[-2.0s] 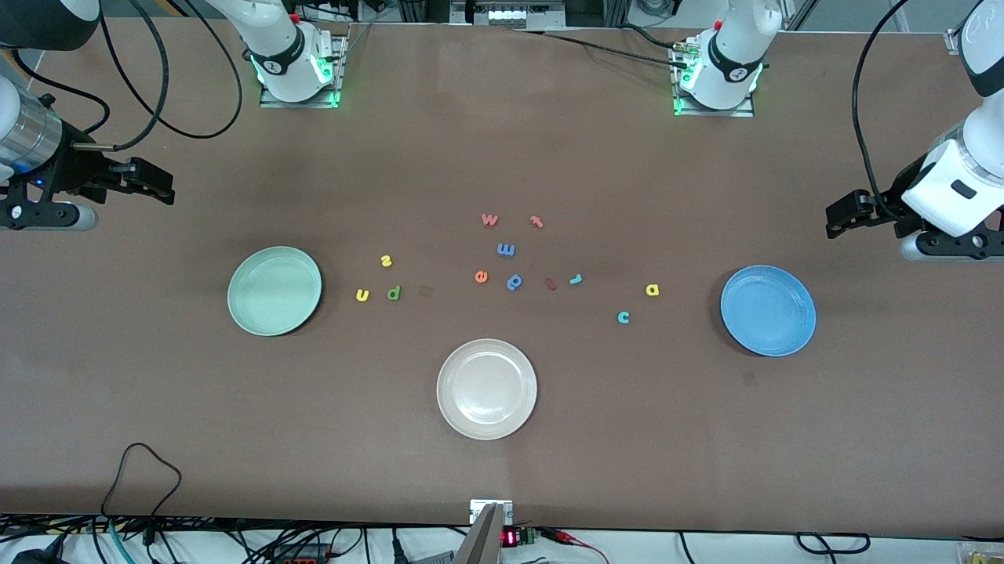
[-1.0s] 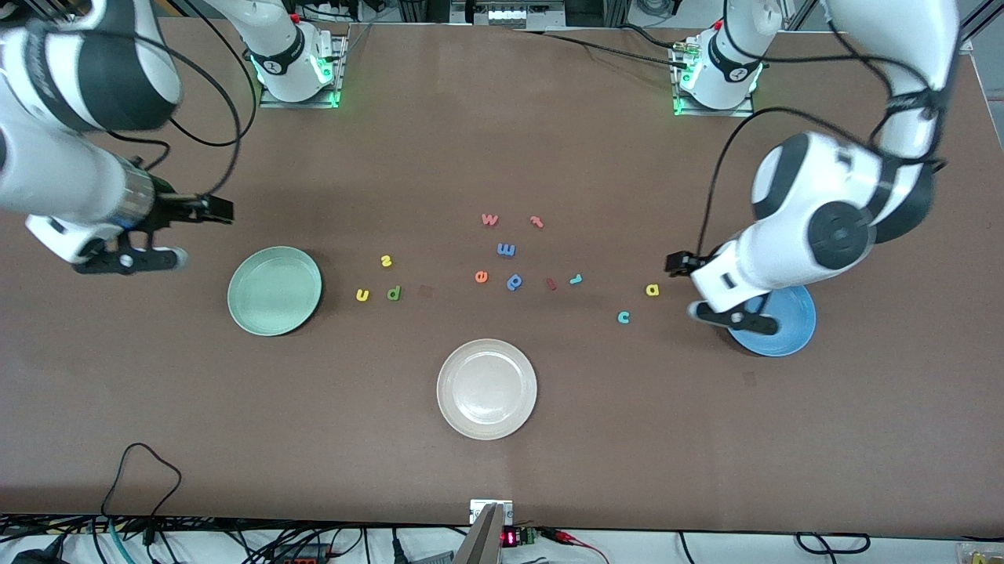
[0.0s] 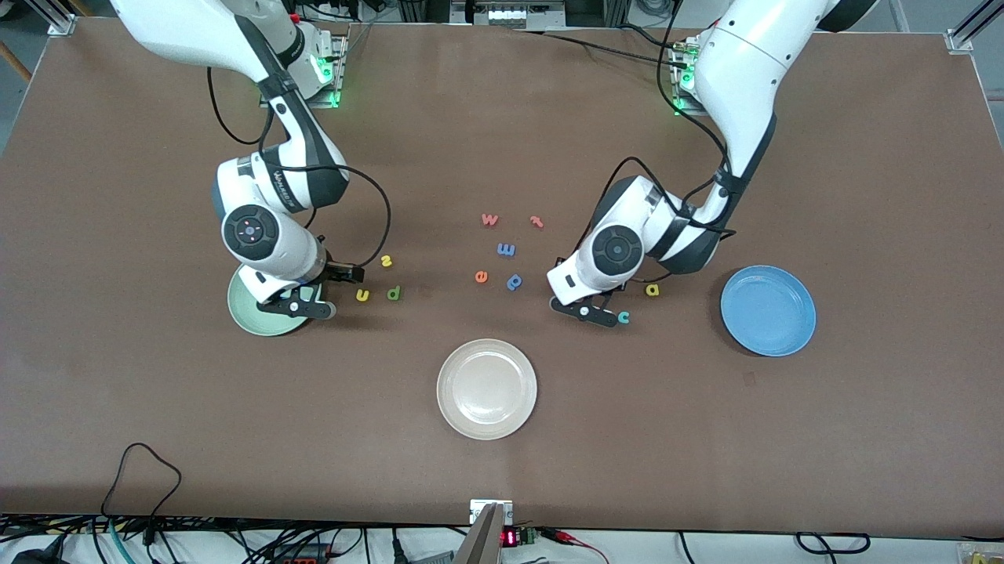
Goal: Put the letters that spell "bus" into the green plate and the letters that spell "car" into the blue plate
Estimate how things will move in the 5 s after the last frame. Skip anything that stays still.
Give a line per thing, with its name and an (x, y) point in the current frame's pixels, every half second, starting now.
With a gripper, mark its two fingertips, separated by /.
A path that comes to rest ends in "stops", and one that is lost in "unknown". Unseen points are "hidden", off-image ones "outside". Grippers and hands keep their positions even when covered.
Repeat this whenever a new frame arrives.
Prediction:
yellow letter u: (362, 295) (362, 295) hidden hidden hidden hidden hidden hidden hidden (270, 288) (270, 288)
robot's left gripper: (571, 277)/(595, 284) (561, 277)/(584, 285) (567, 282)/(589, 290) (575, 285)/(580, 287) (630, 300)/(634, 301) (763, 310)/(768, 311) (769, 311)/(777, 312) (741, 303)/(768, 309) (656, 291)/(679, 296) (639, 290)/(662, 293) (640, 288)/(661, 292)
robot's right gripper: (310, 275)/(353, 280) (327, 293)/(360, 298) (339, 296)/(366, 299) (345, 296)/(371, 299) (347, 296)/(373, 299) (353, 296)/(374, 299) (359, 298)/(370, 299) (337, 294)/(348, 296) (263, 283)/(274, 283) (259, 284)/(291, 285) (320, 269)/(360, 267)

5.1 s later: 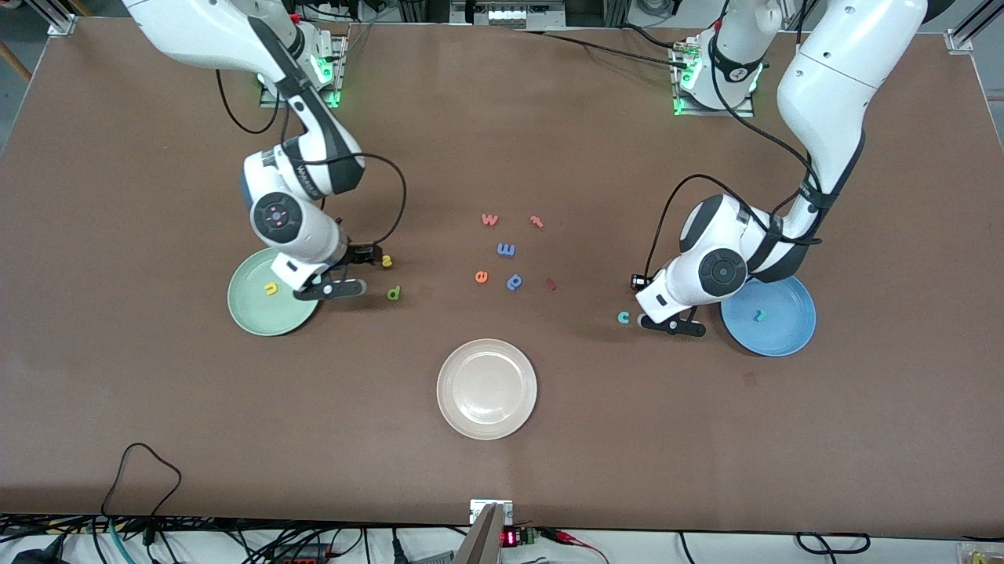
yellow letter s: (386, 260) (386, 260) (386, 260) hidden hidden hidden hidden hidden hidden (287, 273) (287, 273)
robot's left gripper: (641, 288)/(660, 291) (644, 289)/(658, 291) (645, 289)/(657, 291) (663, 293)/(676, 294) (753, 304)/(766, 306) (751, 301)/(781, 305) (691, 312)/(720, 319) (616, 308)/(637, 312) (617, 317)/(637, 319) stops
robot's right gripper: (333, 266)/(372, 262) (364, 257)/(391, 252) (375, 260)/(397, 255) (377, 263)/(399, 258) (383, 263)/(394, 260) (371, 271)/(380, 269) (272, 282)/(282, 281) (260, 283)/(292, 280) (309, 286)/(349, 279) (339, 288)/(368, 288) (370, 283)/(392, 284)

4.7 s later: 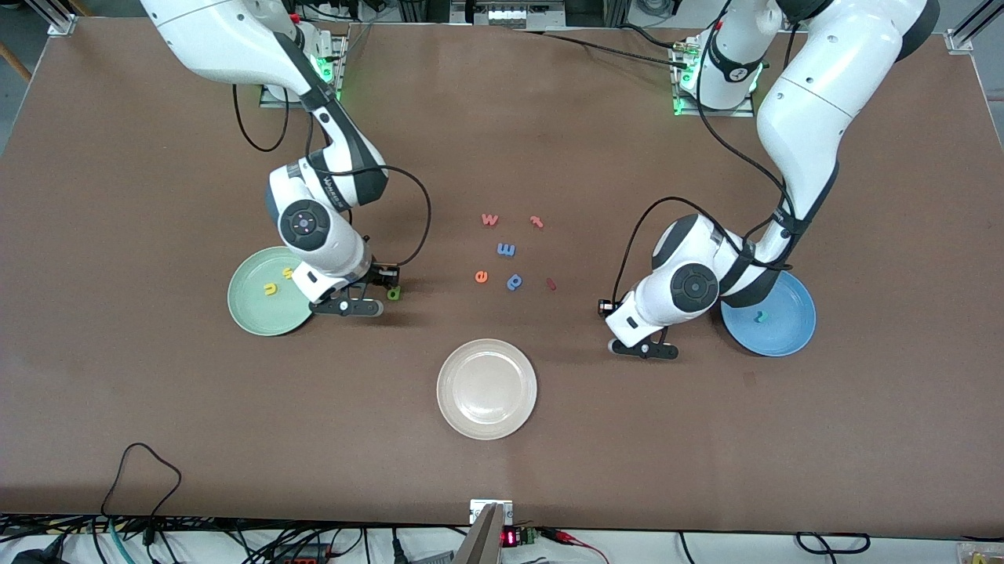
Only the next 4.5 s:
green letter b: (394, 293) (394, 293) (394, 293) (394, 293) (394, 293) (386, 297) (329, 297) (298, 290) stops
robot's left gripper: (608, 315)/(627, 317) (612, 317)/(631, 319) (618, 318)/(629, 320) (640, 324)/(650, 325) (741, 316)/(752, 317) (753, 307)/(780, 311) (744, 322)/(791, 331) (791, 332)/(849, 340) (847, 338)/(906, 337) (853, 295)/(915, 291)
robot's right gripper: (363, 285)/(388, 286) (372, 282)/(394, 283) (381, 286)/(404, 286) (383, 286)/(405, 287) (391, 287)/(400, 287) (393, 288)/(397, 288) (339, 292)/(343, 292) (279, 285)/(290, 285) (234, 283)/(278, 286) (125, 238)/(184, 240)

